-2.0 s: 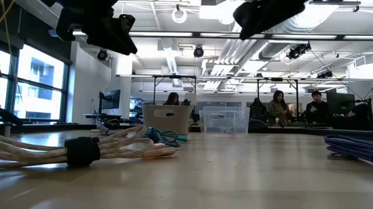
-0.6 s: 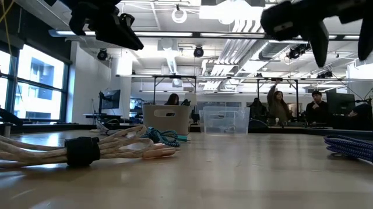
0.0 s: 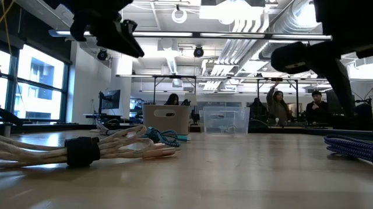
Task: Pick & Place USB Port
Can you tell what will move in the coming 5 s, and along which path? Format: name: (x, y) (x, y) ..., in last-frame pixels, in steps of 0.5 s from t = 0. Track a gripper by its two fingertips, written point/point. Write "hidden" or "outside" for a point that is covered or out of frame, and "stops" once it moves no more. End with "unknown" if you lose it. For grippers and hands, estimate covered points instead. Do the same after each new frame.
dark blue braided cable: (354, 147) (354, 147) (354, 147) (356, 148) (357, 156) (336, 147) (276, 88) (236, 34) (235, 18) (215, 7) (209, 9)
robot's left gripper: (143, 55)/(139, 56) (150, 57)/(147, 58) (150, 57)/(147, 58) (150, 58)/(147, 58) (150, 58)/(147, 58) (150, 57)/(146, 57) (157, 35)/(153, 33) (168, 1)/outside outside outside outside
robot's right gripper: outside/(355, 119) outside/(355, 132) outside/(346, 130) outside/(351, 146) outside/(358, 165) (352, 159)/(349, 158) (280, 90)/(279, 90) (226, 22)/(225, 22) (218, 9)/(217, 9) outside outside

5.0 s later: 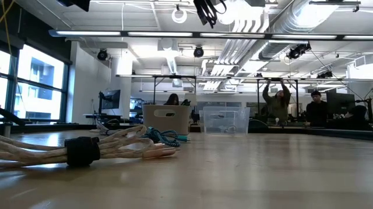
dark blue braided cable: (209, 9) (208, 9) (200, 15) (180, 34) (164, 51) (168, 60) (169, 91) (163, 99) hidden hidden hidden
robot's left gripper: outside outside outside (173, 12)/(173, 12) (165, 42)/(165, 42) (168, 51)/(168, 51) (170, 81)/(170, 81) (166, 87)/(165, 90) (170, 70)/(168, 71) (151, 43)/(146, 43) (137, 63)/(132, 62)
robot's right gripper: outside outside outside outside outside outside (242, 11)/(248, 7) (242, 15)/(248, 10) (243, 18)/(247, 15) (244, 22)/(247, 18) (243, 29)/(246, 27)

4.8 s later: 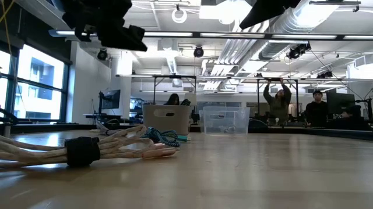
robot's left gripper: (145, 51)/(139, 50) (125, 74)/(120, 73) (133, 71)/(128, 70) (131, 78)/(127, 80) (125, 79)/(121, 83) (135, 73)/(126, 79) (140, 68)/(130, 71) (144, 64)/(135, 67) (144, 65)/(134, 68) (130, 82)/(120, 84) (122, 89)/(112, 92)
robot's right gripper: (243, 27)/(246, 25) (244, 30)/(246, 29) (244, 30)/(246, 29) (244, 30)/(246, 29) (244, 31)/(246, 30) (245, 32)/(247, 31) (245, 32)/(247, 32) stops

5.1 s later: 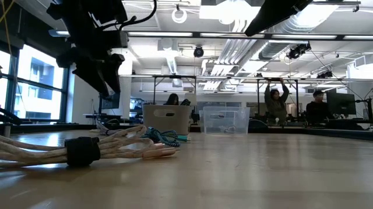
light gray coiled cable: (105, 129) (105, 129) (105, 129) (105, 129) (105, 129) (105, 129) (106, 130) (107, 130) (109, 131) (124, 108) (143, 79)
robot's left gripper: (118, 91)/(107, 94) (114, 93)/(101, 96) (109, 101)/(90, 106) (112, 119)/(93, 125) (117, 118)/(98, 125) (119, 119)/(101, 126) (118, 121)/(102, 126) (117, 126)/(100, 130) (105, 138)/(102, 139) (121, 126)/(119, 126) (146, 81)/(145, 82)
robot's right gripper: (248, 35)/(249, 34) (252, 47)/(250, 50) (249, 50)/(248, 52) (247, 47)/(245, 50) (246, 46)/(244, 49) (245, 46)/(244, 49) (246, 44)/(244, 48) (246, 44)/(244, 48) (245, 43)/(243, 47) (245, 43)/(243, 47) (241, 42)/(239, 47)

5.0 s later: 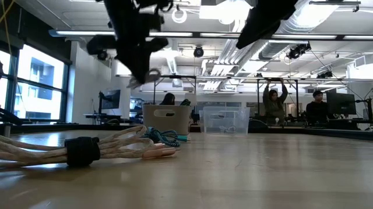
light gray coiled cable: (143, 79) (148, 49) (148, 41) (162, 33) (176, 27) (190, 21) stops
robot's left gripper: (146, 81)/(145, 82) (150, 50)/(148, 50) (148, 47)/(146, 47) (173, 30)/(171, 30) (191, 18)/(189, 18) (198, 17)/(197, 17) (199, 13)/(198, 13) (199, 13)/(198, 14) (199, 14)/(198, 14) (199, 11)/(197, 12) (199, 18)/(197, 19)
robot's right gripper: (241, 42)/(239, 47) (219, 26)/(218, 30) (214, 24)/(212, 32) (209, 21)/(208, 31) (206, 16)/(204, 24) (210, 5)/(206, 7) (210, 4)/(205, 6) outside/(203, 1) outside outside (205, 2)/(205, 2)

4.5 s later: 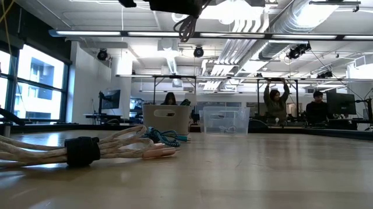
light gray coiled cable: (191, 19) (190, 20) (189, 22) (190, 21) (193, 19) (195, 19) (198, 32) (217, 66) (224, 89) (220, 122) (219, 128)
robot's left gripper: (199, 11)/(197, 12) (199, 18)/(197, 19) (195, 23)/(193, 23) (194, 28)/(191, 30) (193, 27)/(191, 29) (184, 32)/(179, 39) (159, 50)/(152, 56) (144, 57)/(137, 62) (143, 58)/(135, 63) (118, 63)/(109, 66) (108, 55)/(99, 58)
robot's right gripper: outside (205, 2)/(205, 2) (206, 2)/(205, 2) (206, 5)/(206, 5) (207, 5)/(206, 5) (208, 2)/(208, 2) (211, 20)/(211, 20) (224, 59)/(224, 59) (226, 73)/(228, 73) (223, 72)/(225, 73) (226, 58)/(224, 62)

